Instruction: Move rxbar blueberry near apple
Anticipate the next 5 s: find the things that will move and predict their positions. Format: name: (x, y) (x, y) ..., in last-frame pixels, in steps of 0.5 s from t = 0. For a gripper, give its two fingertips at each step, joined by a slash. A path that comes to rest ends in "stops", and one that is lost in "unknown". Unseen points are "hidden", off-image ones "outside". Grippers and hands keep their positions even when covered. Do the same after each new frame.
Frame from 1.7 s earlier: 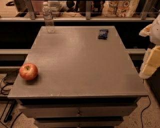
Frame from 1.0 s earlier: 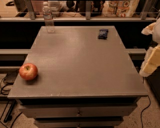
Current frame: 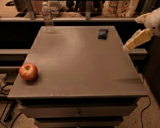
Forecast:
robot gripper with yellow padded fingers: (124, 48)/(136, 20) (118, 45)/(130, 20) (111, 42)/(125, 21) (106, 40)/(120, 21) (103, 39)/(118, 23) (101, 37)/(116, 24) (99, 37)/(114, 25) (98, 37)/(112, 26) (98, 38)/(112, 27) (97, 38)/(111, 28) (97, 38)/(108, 29)

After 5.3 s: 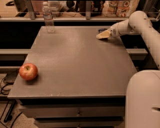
dark blue rxbar blueberry bar: (103, 34) (102, 33) (101, 33) (99, 31) (95, 27) (90, 22) (87, 21) (79, 28) (70, 38) (63, 49) (60, 58)
robot gripper with yellow padded fingers: (97, 37)/(106, 31) (98, 36)/(104, 31) (99, 36)/(103, 31) (98, 34)/(101, 30) (94, 30)/(98, 25) (91, 26)/(94, 20) (88, 25)/(91, 19) (82, 32)/(84, 25) (74, 40)/(75, 32) (68, 52)/(68, 44) (64, 62)/(64, 53)

